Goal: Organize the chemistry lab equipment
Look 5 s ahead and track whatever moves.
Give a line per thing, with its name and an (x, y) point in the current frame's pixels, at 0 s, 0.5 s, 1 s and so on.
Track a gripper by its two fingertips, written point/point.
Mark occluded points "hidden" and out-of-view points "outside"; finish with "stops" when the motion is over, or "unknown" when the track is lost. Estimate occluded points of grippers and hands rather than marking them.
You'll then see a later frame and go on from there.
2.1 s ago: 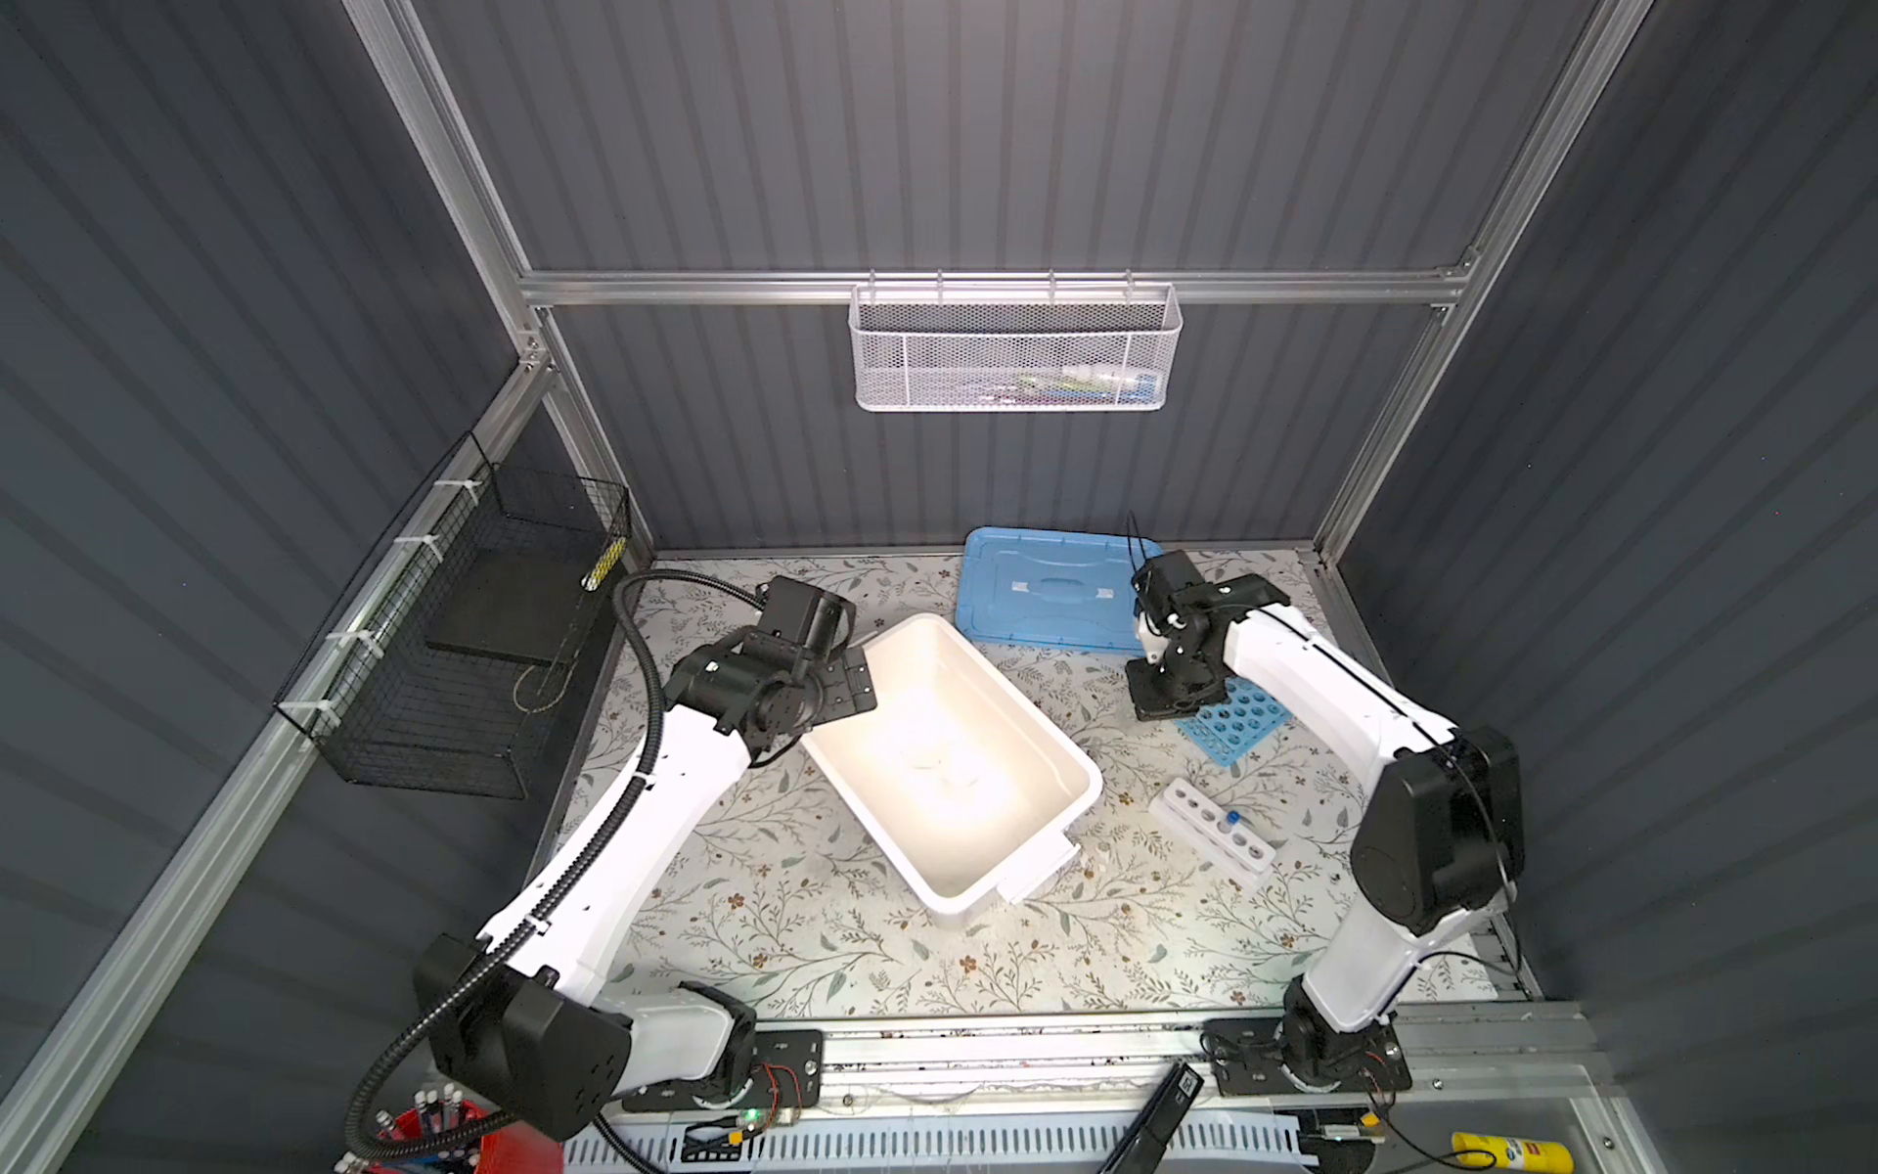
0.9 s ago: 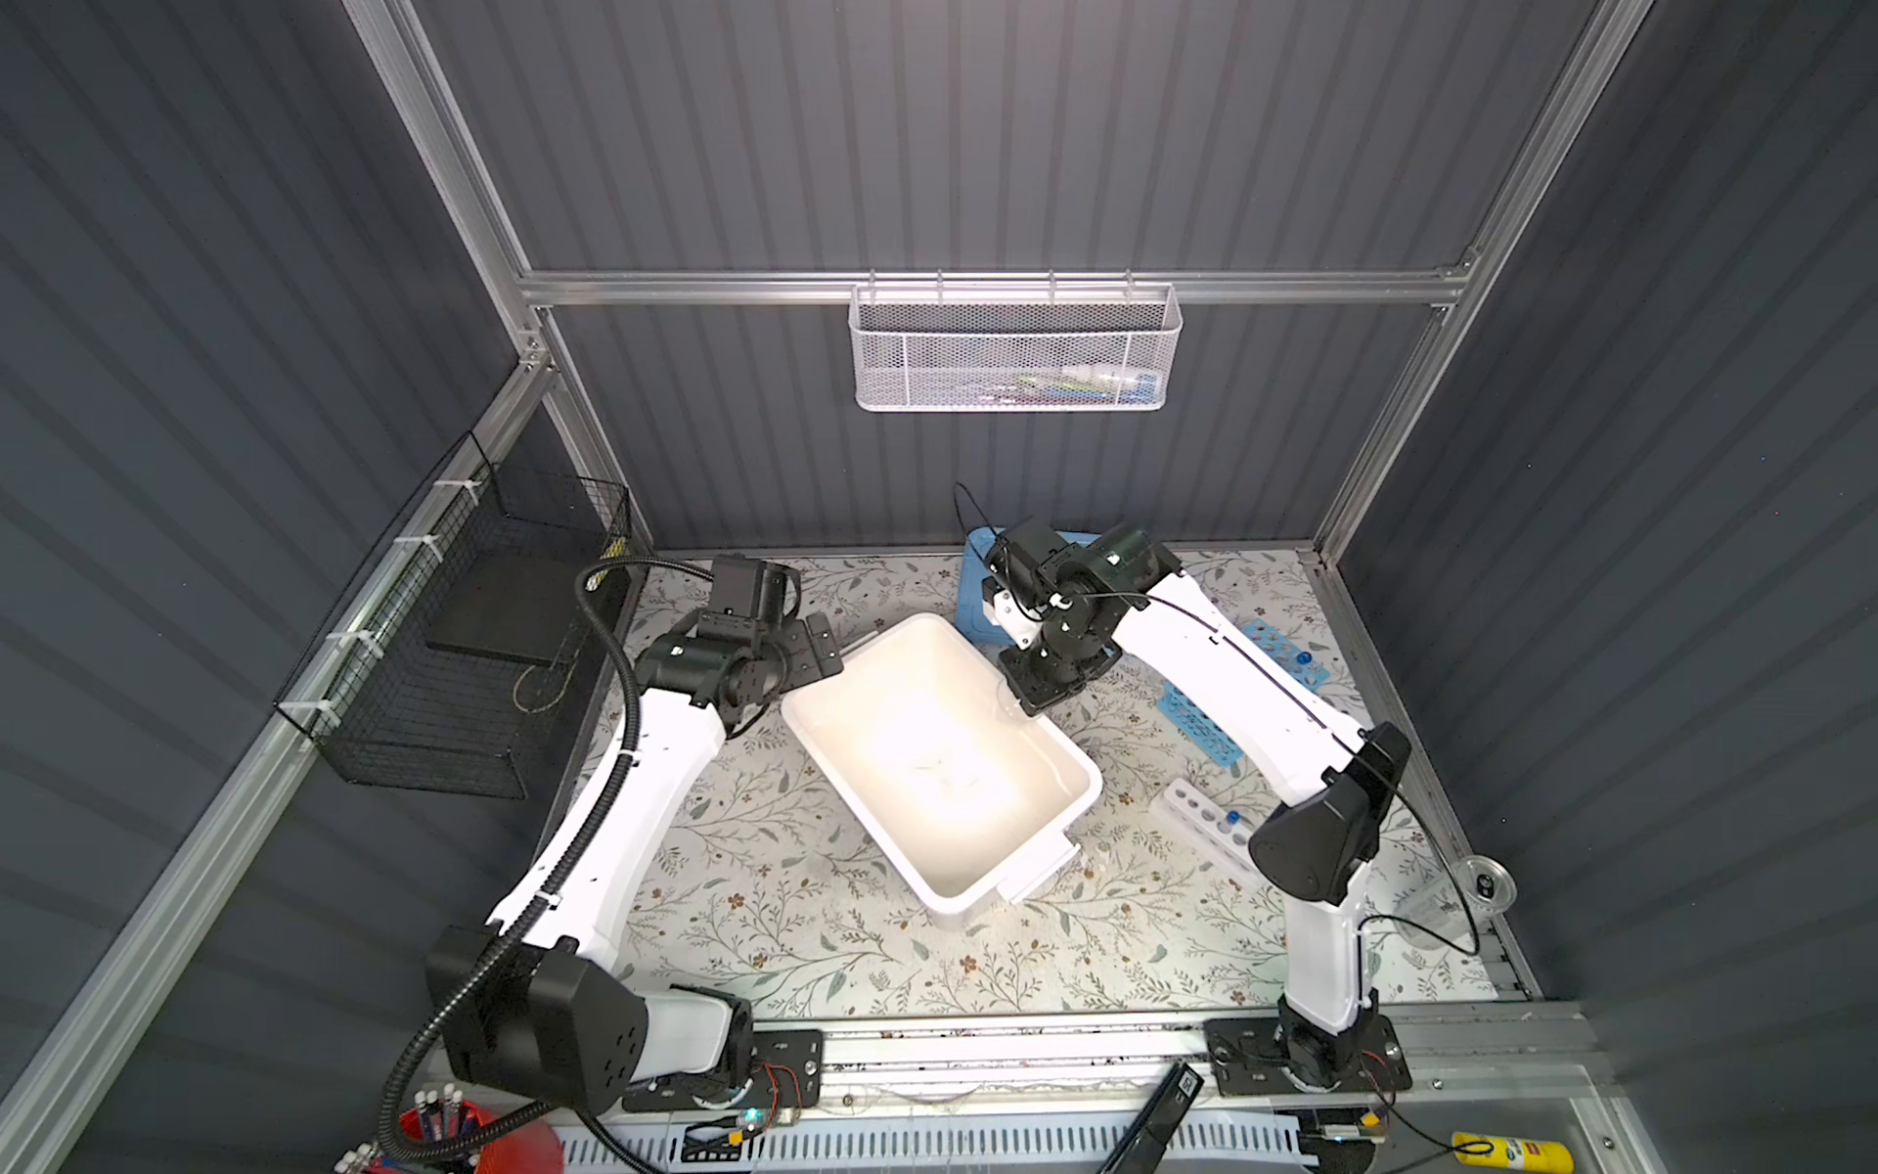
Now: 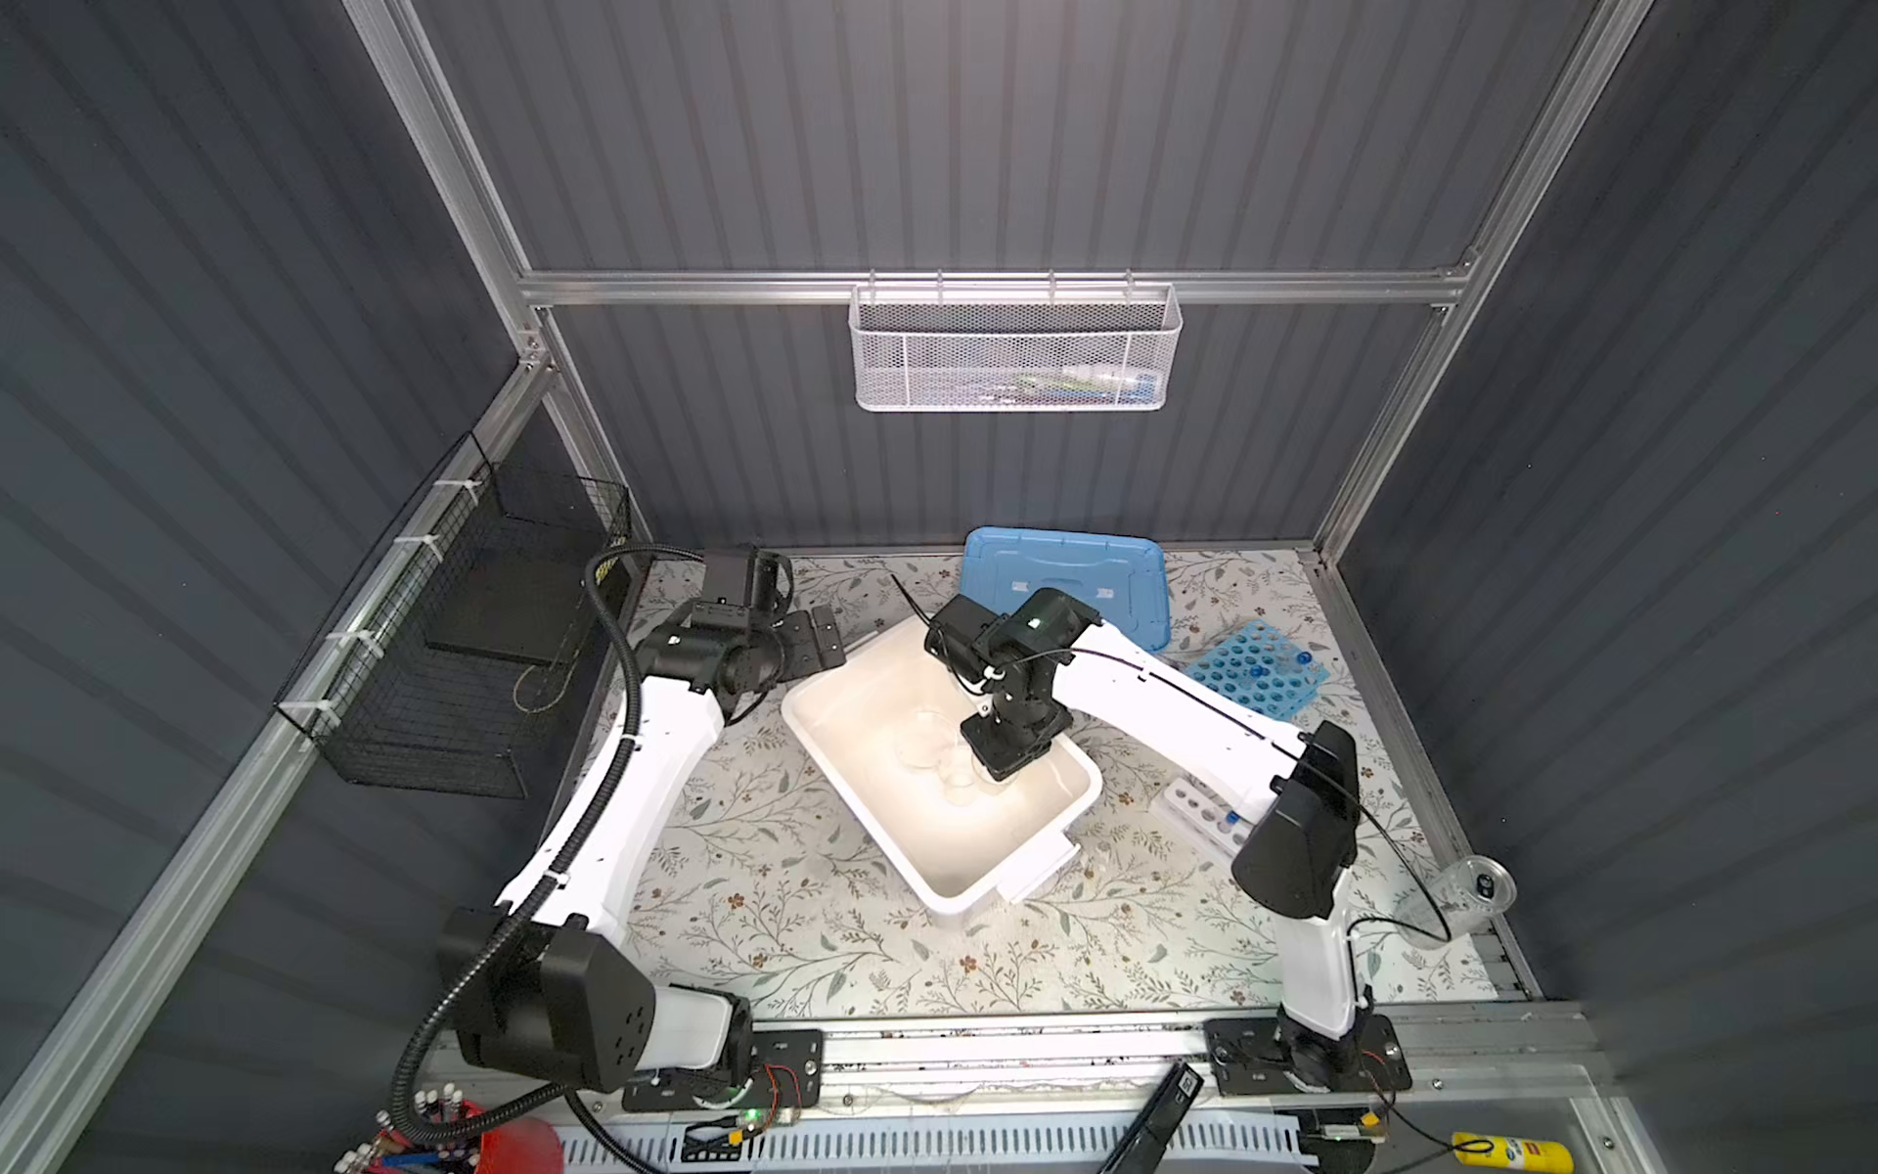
robot's left gripper: (757, 659)/(832, 637) (752, 660)/(828, 640) (752, 666)/(828, 646) (751, 667)/(827, 646) (754, 670)/(830, 650) (753, 671)/(829, 650) (752, 677)/(828, 656) (750, 677)/(825, 656) (751, 681)/(826, 660) (754, 670)/(829, 649) (823, 627)/(897, 616)
robot's right gripper: (1008, 762)/(1010, 760) (1005, 772)/(1007, 771) (1008, 783)/(1010, 782) (1006, 787)/(1008, 786) (1010, 795)/(1012, 794) (1009, 796)/(1011, 795) (1007, 799)/(1014, 793) (1005, 804)/(1019, 792) (999, 772)/(1026, 751) (1002, 682)/(1037, 664) (1085, 689)/(1121, 688)

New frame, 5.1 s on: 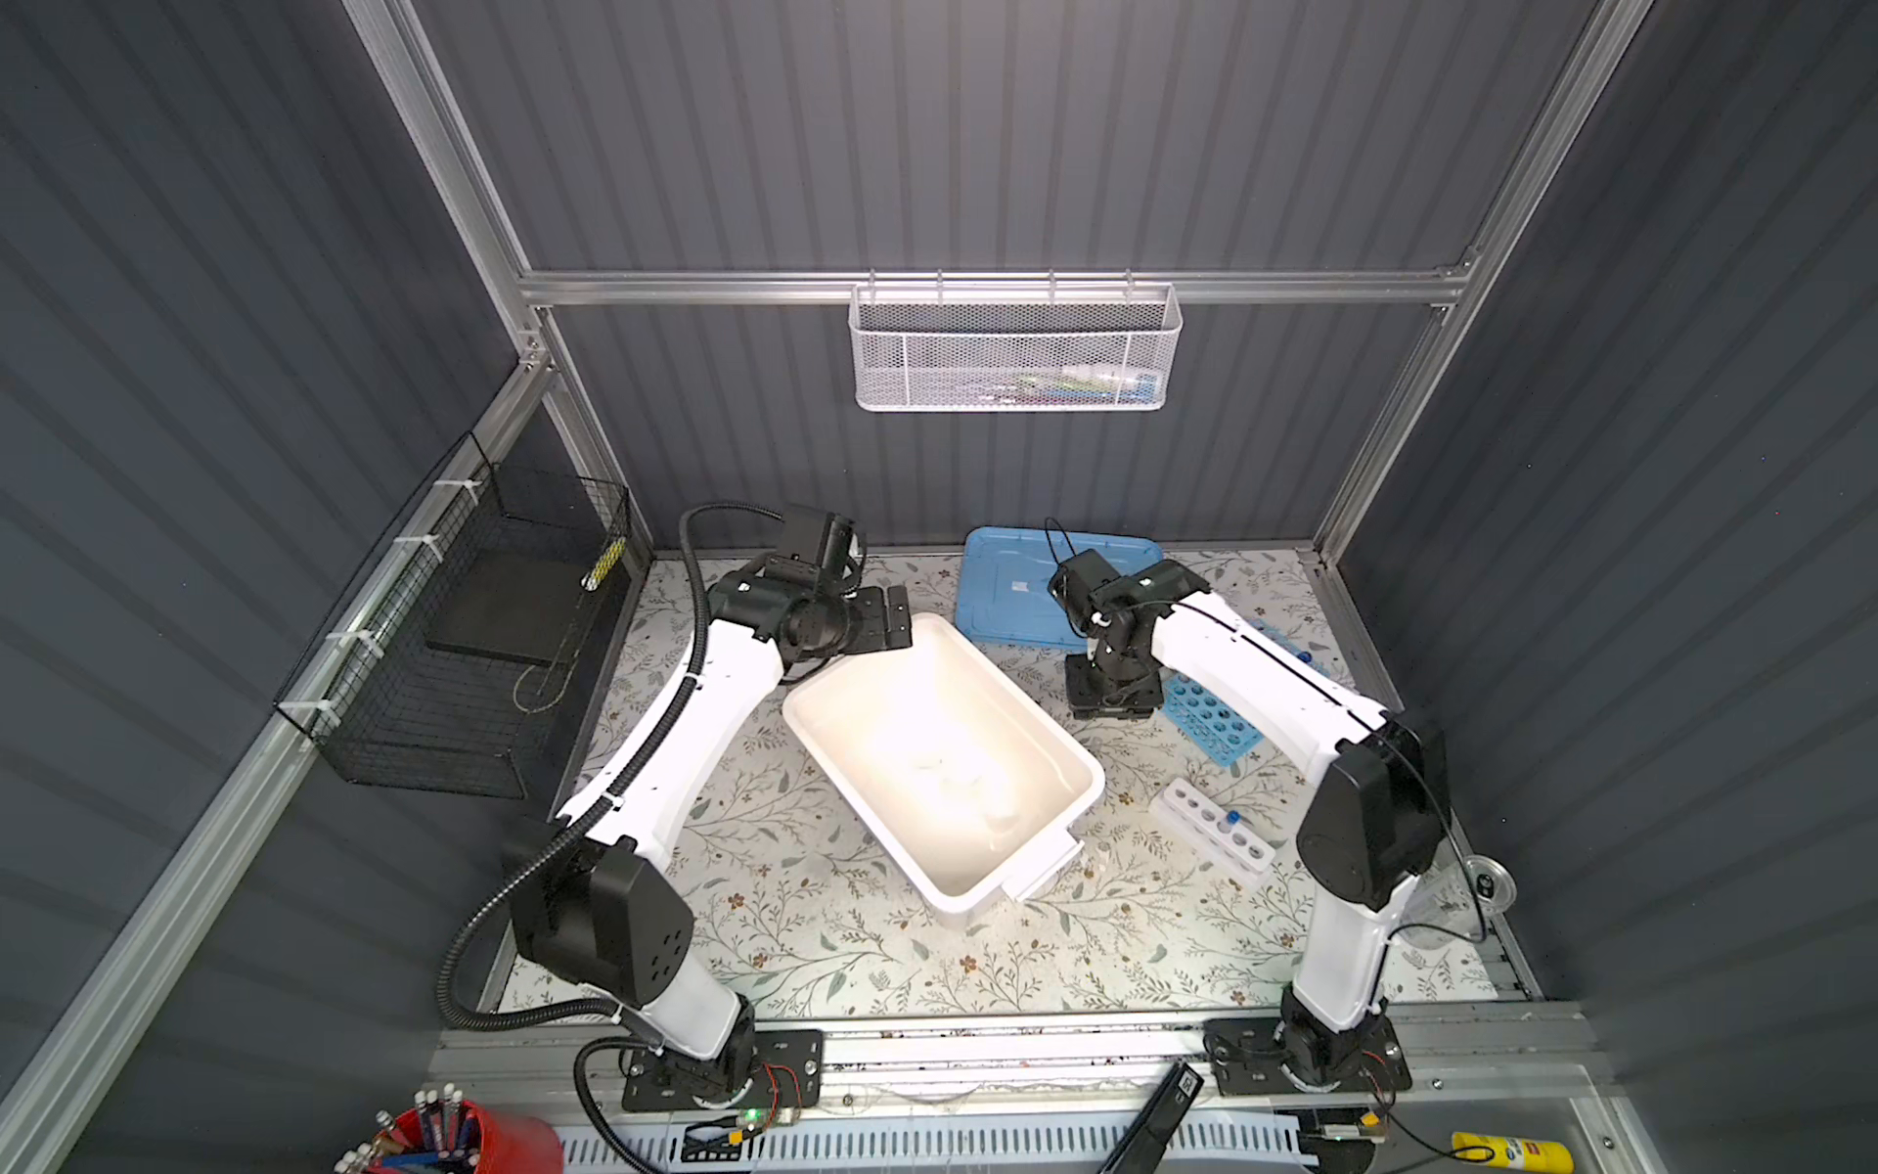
clear plastic dropper: (1106, 743) (1106, 743) (1106, 743) (1106, 743) (1106, 743) (1106, 743) (1106, 743) (1123, 682) (1096, 619) (1069, 613) (1044, 624)
robot's left gripper: (831, 632)/(905, 621) (830, 627)/(904, 616) (826, 626)/(901, 615) (830, 627)/(905, 616) (835, 629)/(909, 617) (835, 629)/(909, 618) (835, 648)/(911, 633) (869, 660)/(947, 645) (942, 644)/(1015, 627) (988, 634)/(1057, 617) (1024, 651)/(1069, 641)
robot's right gripper: (1083, 715)/(1118, 714) (1070, 741)/(1102, 746) (1068, 724)/(1099, 729) (1084, 732)/(1113, 738) (1083, 755)/(1110, 761) (1082, 759)/(1102, 763) (1097, 760)/(1100, 761) (1121, 673)/(1123, 673) (1091, 596)/(1093, 597) (1063, 600)/(1064, 600) (1038, 606)/(1039, 607)

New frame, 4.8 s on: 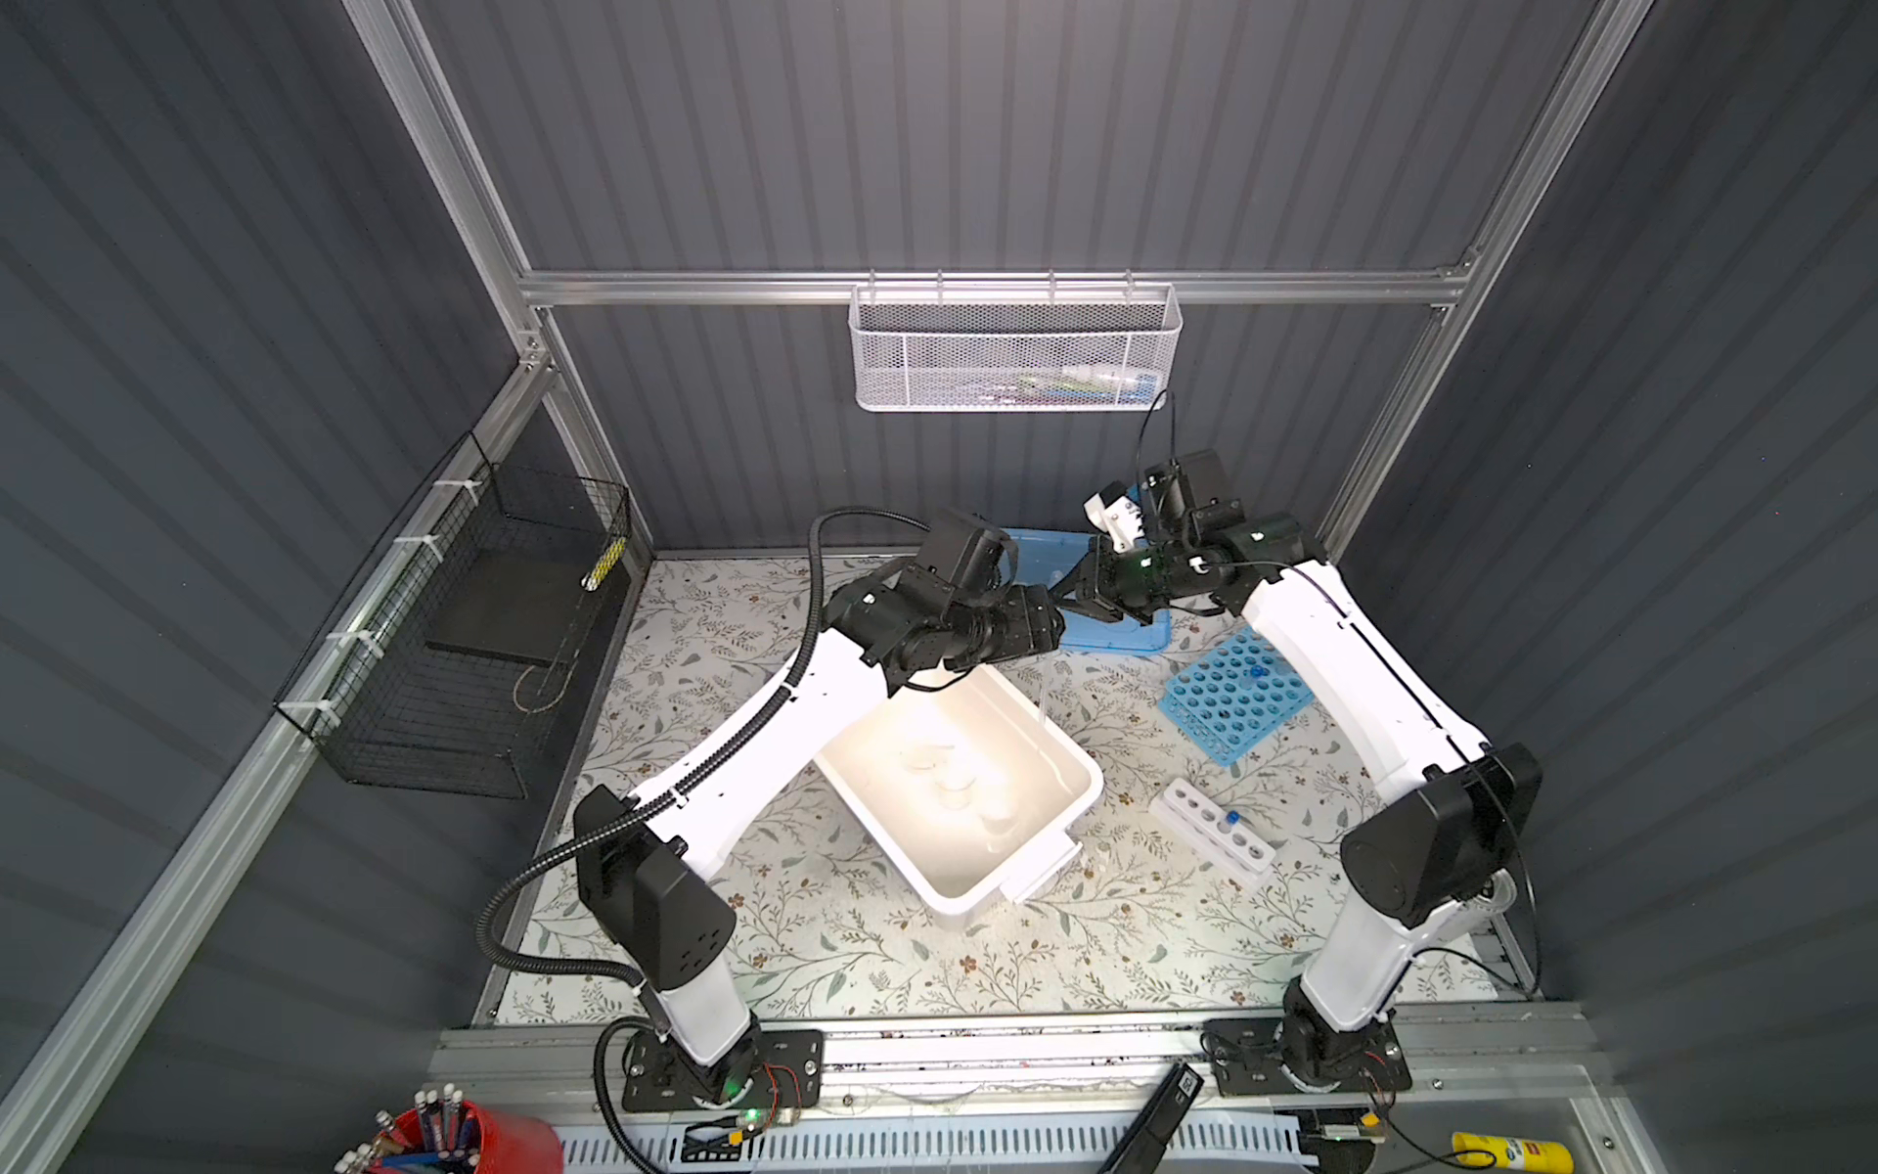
clear plastic dropper: (1053, 616) (1033, 635) (1012, 672) (983, 732) (958, 757) (937, 777) (921, 801) (913, 819) stops
robot's left gripper: (1005, 640)/(1064, 625) (1030, 667)/(1058, 661) (1034, 672)/(1036, 671) (998, 688)/(999, 687) (934, 714)/(936, 714) (921, 724)/(922, 724) (897, 761)/(898, 760) (883, 800)/(884, 799) (887, 803)/(890, 801) (887, 803)/(895, 797) (874, 798)/(897, 783)
robot's right gripper: (1048, 599)/(1049, 600) (1030, 609)/(1031, 610) (1017, 620)/(1019, 620) (1029, 612)/(1054, 624) (1061, 675)/(1095, 677) (1088, 653)/(1121, 657) (1110, 668)/(1142, 674) (1120, 670)/(1153, 676) stops

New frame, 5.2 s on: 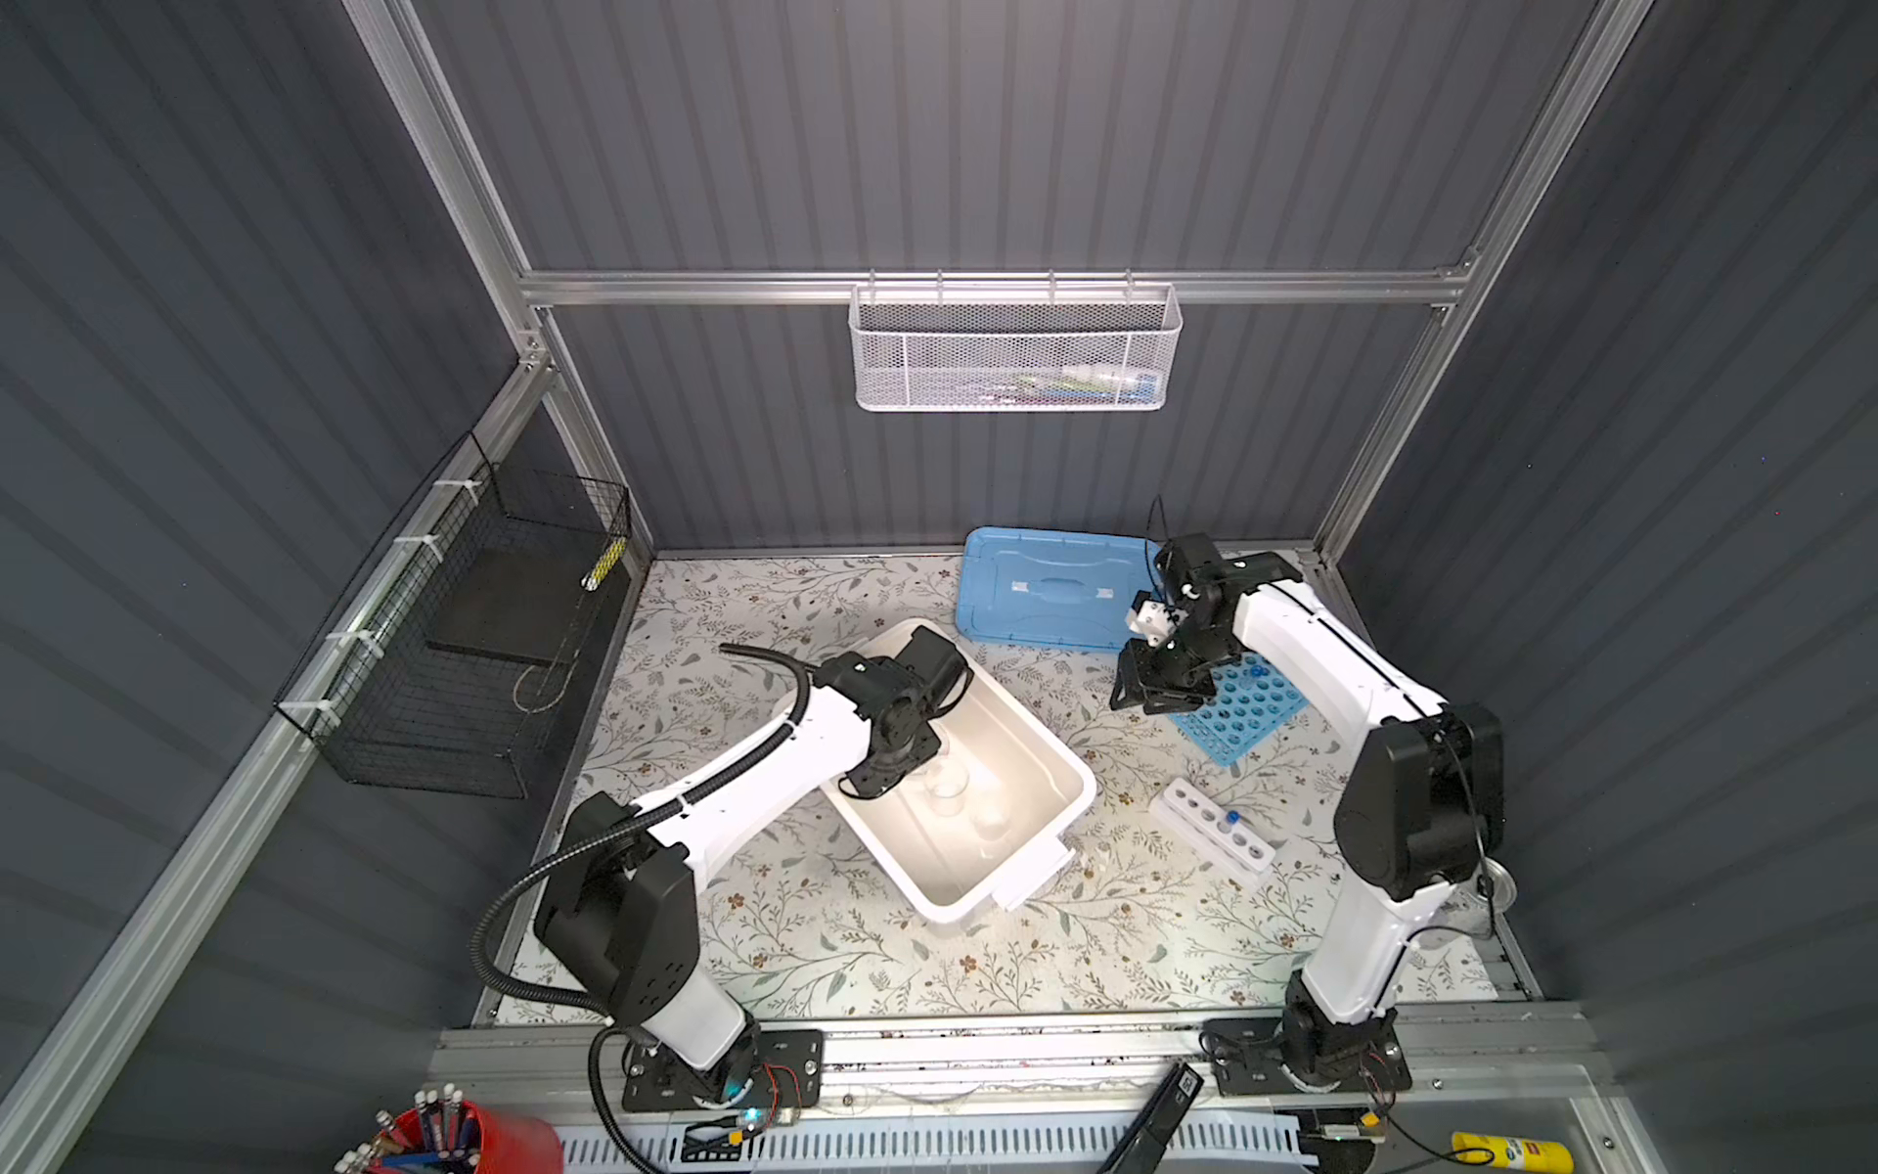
thin metal spatula: (1074, 731) (1074, 731) hidden hidden hidden hidden hidden (1086, 734) (1079, 699) (1022, 702) (971, 715)
robot's left gripper: (870, 774)/(903, 752) (875, 727)/(916, 703) (868, 701)/(913, 677) (855, 707)/(903, 684) (847, 710)/(896, 686) (839, 716)/(889, 692) (829, 724)/(879, 700) (824, 727)/(874, 702) (809, 730)/(860, 704) (787, 730)/(840, 701) (756, 722)/(806, 690)
robot's right gripper: (1111, 707)/(1144, 711) (1075, 759)/(1106, 760) (1047, 771)/(1077, 771) (1046, 774)/(1070, 773) (1055, 774)/(1072, 773) (1064, 772)/(1068, 772) (1064, 769)/(1066, 768) (1080, 723)/(1082, 723) (1088, 647)/(1090, 646) (1031, 615)/(1034, 614) (949, 684)/(951, 683)

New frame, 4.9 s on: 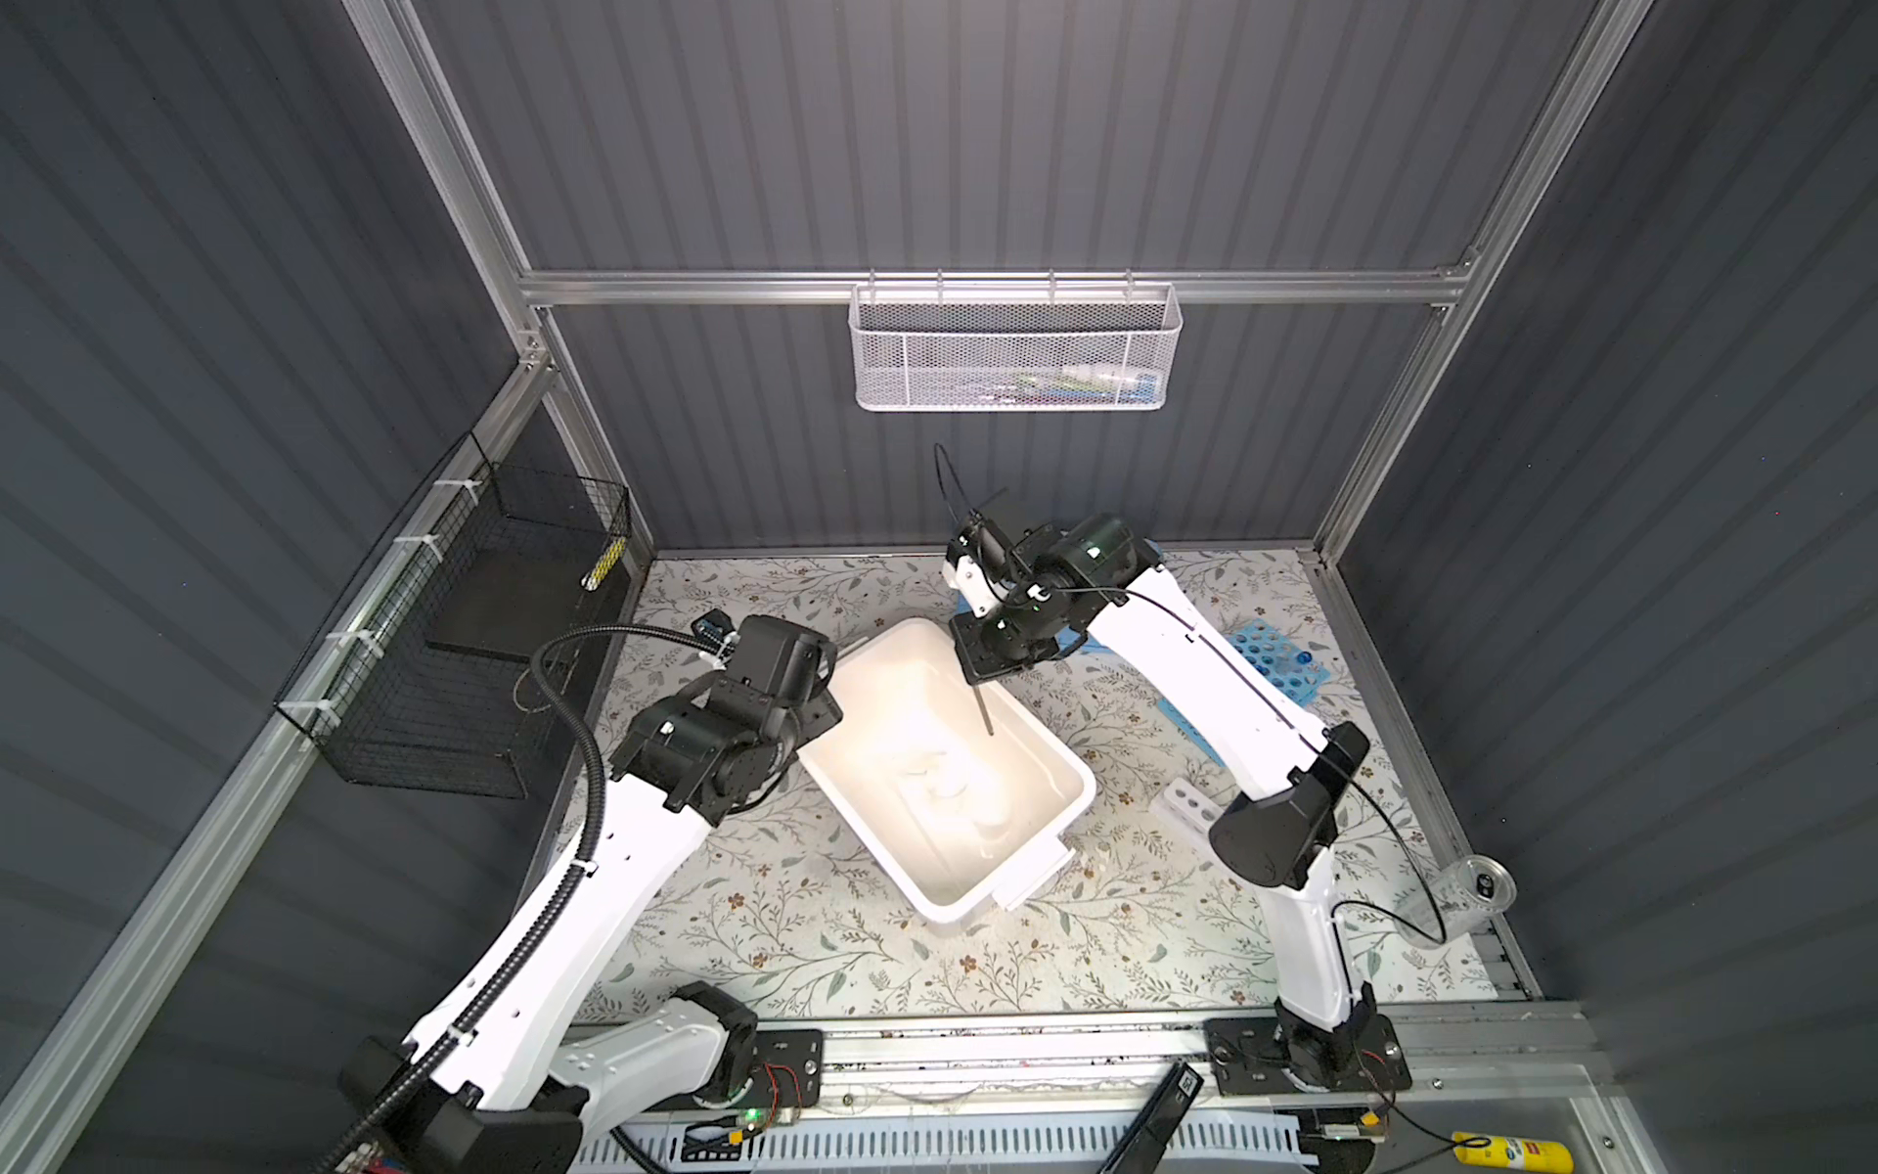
thin metal spatula: (980, 704) (949, 744) (918, 783) (899, 814) (893, 831) stops
robot's left gripper: (763, 722)/(814, 691) (727, 723)/(775, 687) (714, 728)/(761, 690) (701, 737)/(749, 699) (690, 741)/(739, 701) (682, 753)/(733, 713) (681, 757)/(733, 717) (685, 756)/(739, 717) (709, 721)/(766, 692) (770, 639)/(824, 628) (809, 634)/(857, 630)
robot's right gripper: (966, 670)/(969, 670) (910, 730)/(912, 729) (893, 770)/(895, 768) (879, 790)/(881, 789) (874, 808)/(876, 807) (882, 820)/(884, 819) (880, 823)/(891, 817) (872, 822)/(896, 809) (875, 776)/(907, 762) (974, 616)/(1012, 614) (1095, 592)/(1127, 599)

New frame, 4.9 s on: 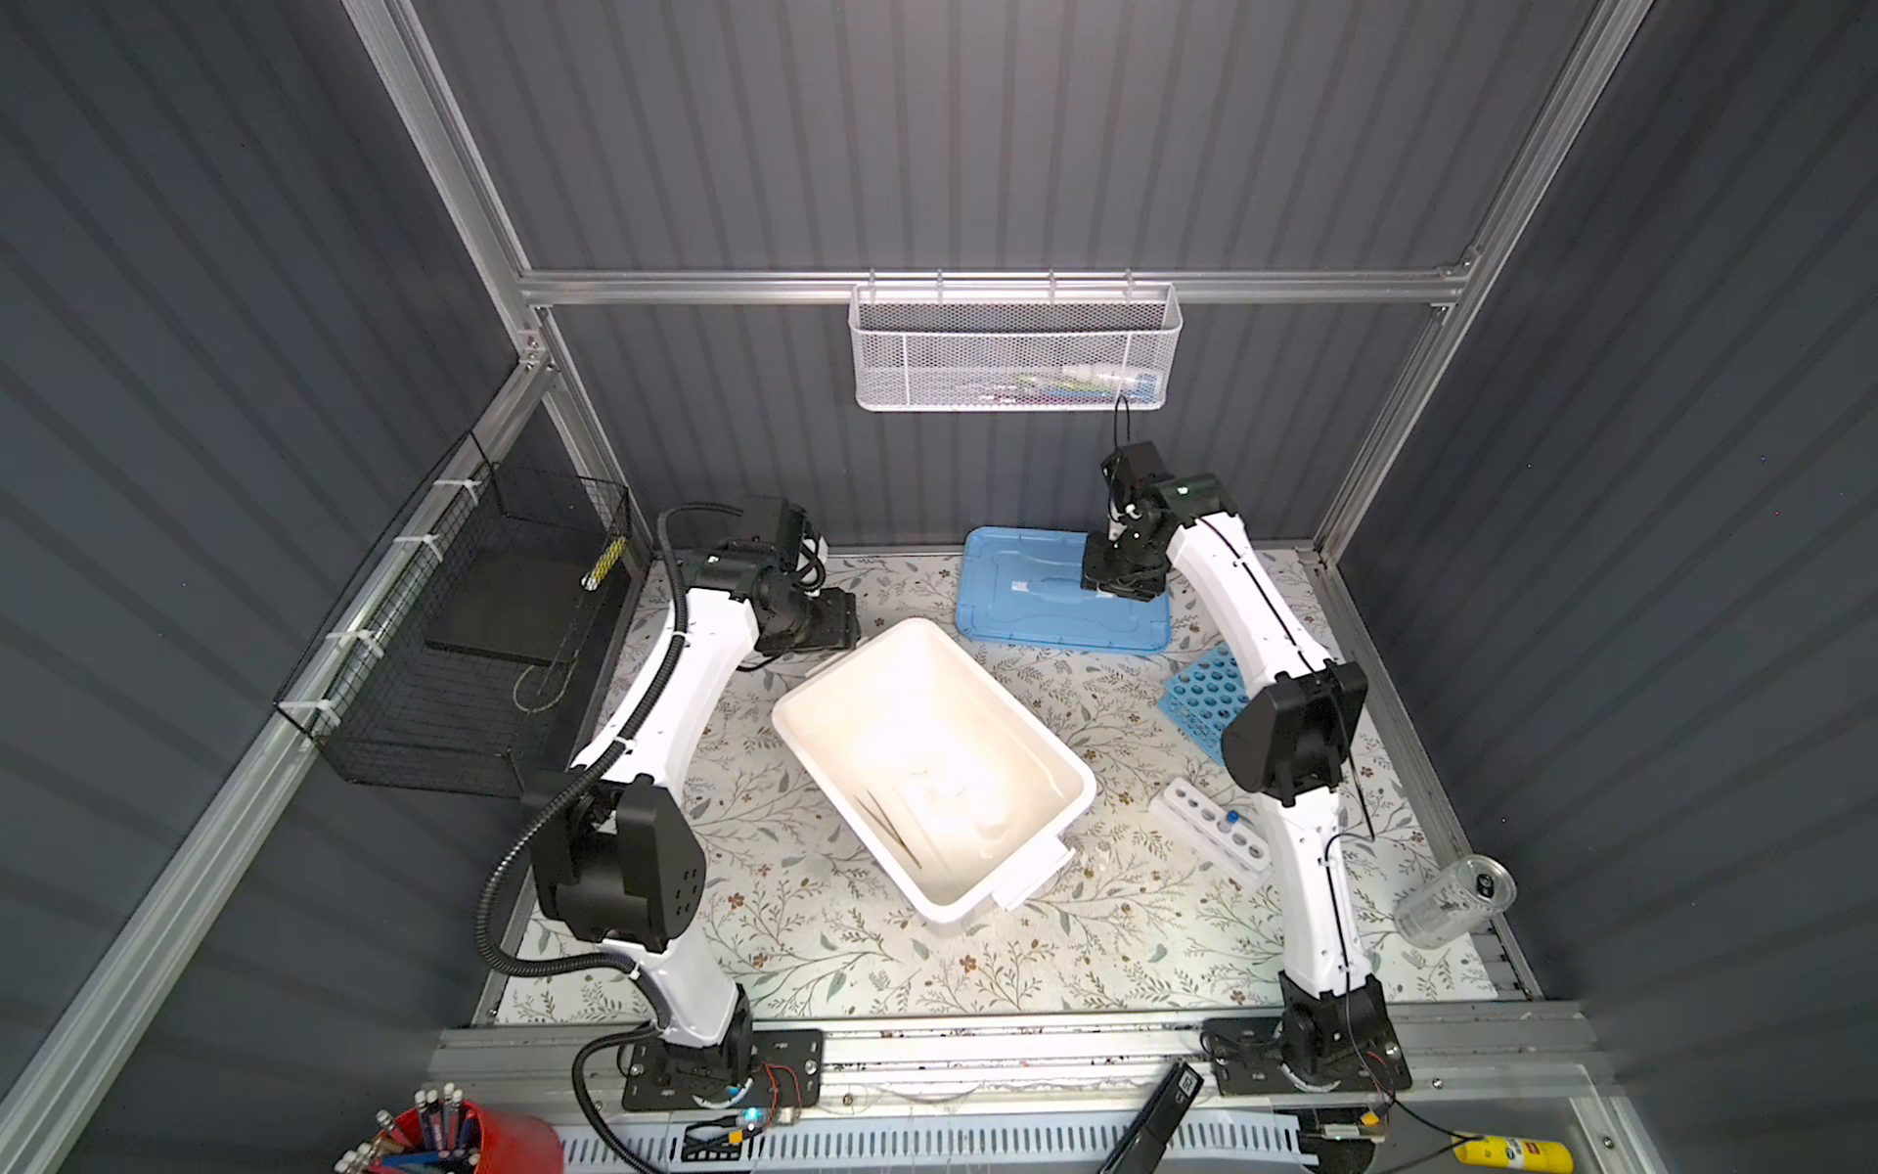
white plastic bin: (936, 772) (936, 772) (936, 772) (938, 776) (941, 767) (946, 738) (951, 710) (954, 723) stops
blue plastic lid: (1062, 590) (1062, 590) (1062, 590) (1062, 590) (1058, 589) (1049, 587) (1039, 584) (1036, 577) (1033, 569) (1030, 558) (1024, 508)
small clear beaker: (989, 807) (989, 807) (989, 807) (991, 811) (995, 798) (1004, 760) (1012, 722) (1007, 747) (1001, 772) stops
robot's left gripper: (807, 638)/(856, 634) (821, 626)/(869, 624) (834, 636)/(879, 635) (831, 661)/(876, 662) (827, 685)/(861, 687) (816, 716)/(837, 716) (808, 742)/(829, 741) (814, 719)/(837, 718) (811, 688)/(856, 684) (824, 624)/(872, 616) (853, 568)/(897, 554)
robot's right gripper: (1081, 585)/(1115, 592) (1154, 596)/(1185, 606) (1148, 632)/(1176, 641) (1154, 630)/(1181, 639) (1159, 631)/(1166, 634) (1150, 641)/(1152, 642) (1140, 628)/(1141, 629) (1136, 620)/(1138, 621) (1132, 591)/(1134, 592) stops

